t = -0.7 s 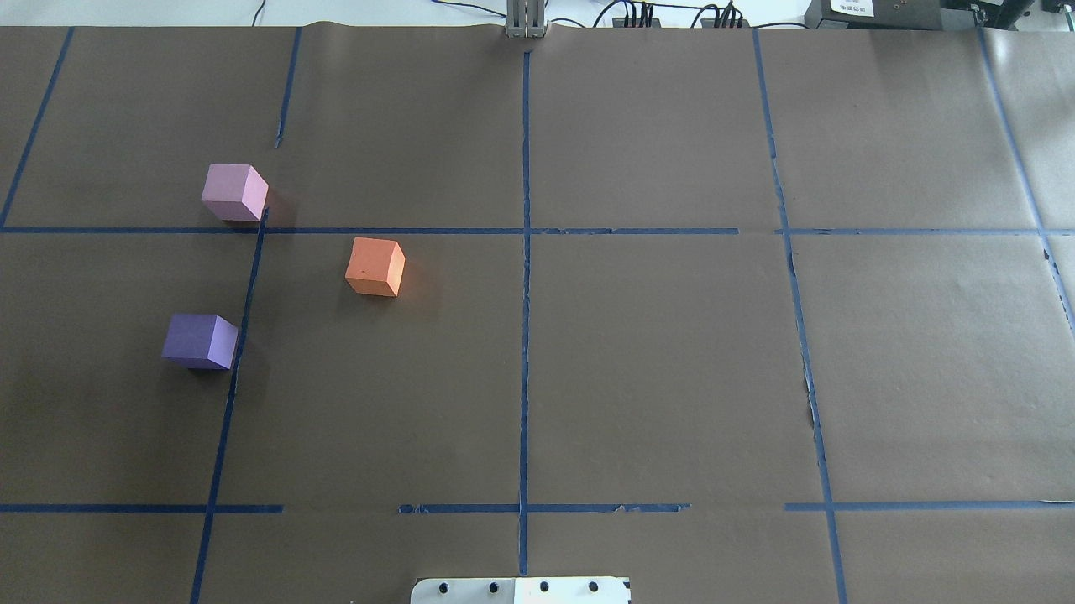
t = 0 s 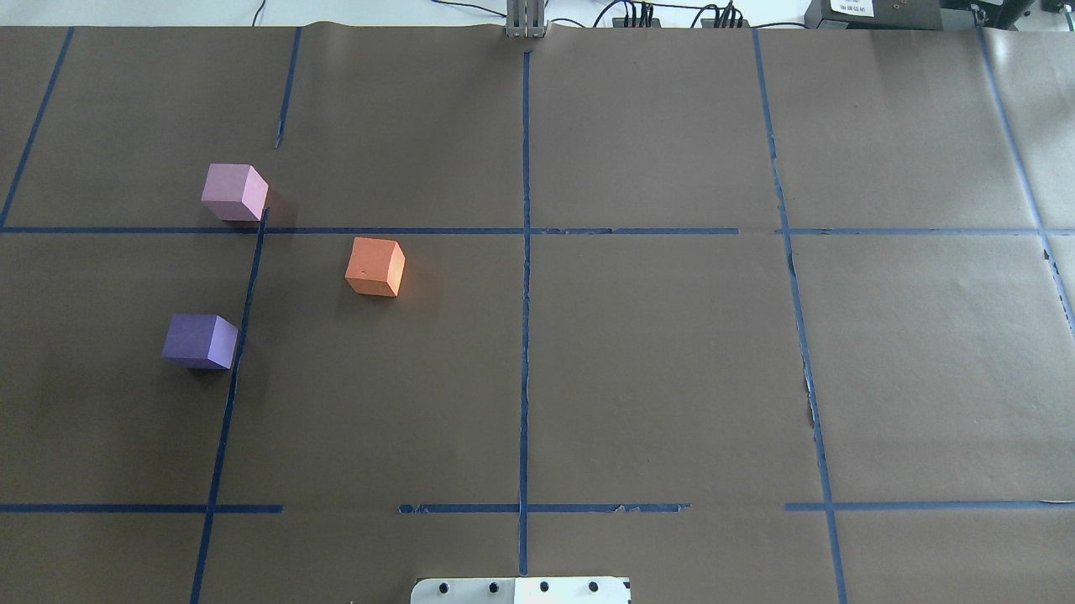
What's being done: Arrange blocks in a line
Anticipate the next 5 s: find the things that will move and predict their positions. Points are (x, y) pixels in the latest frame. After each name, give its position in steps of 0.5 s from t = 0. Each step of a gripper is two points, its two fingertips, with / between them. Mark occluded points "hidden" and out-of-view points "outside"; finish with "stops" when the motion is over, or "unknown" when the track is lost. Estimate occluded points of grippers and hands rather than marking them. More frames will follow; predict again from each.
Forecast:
orange cube: (375, 267) (375, 267) (375, 267) (375, 267) (375, 267) (375, 267) (370, 261) (330, 256) (238, 265) (209, 271) (207, 273)
robot's left gripper: outside outside (66, 145)/(128, 156) (285, 202)/(347, 205) (345, 234)/(405, 235) (351, 261)/(409, 264) (360, 274)/(401, 276) (319, 257)/(354, 258) (210, 266)/(244, 270) (190, 276)/(228, 280) (157, 245)/(217, 251)

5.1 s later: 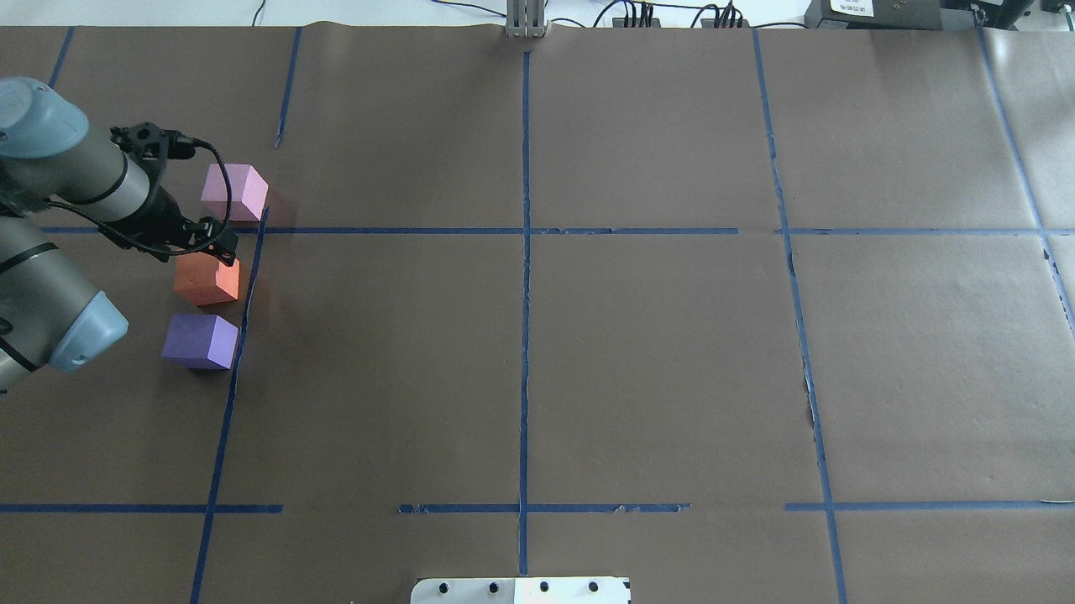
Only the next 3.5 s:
robot's left gripper: (140, 232)/(201, 237) outside/(19, 182) outside outside outside stops

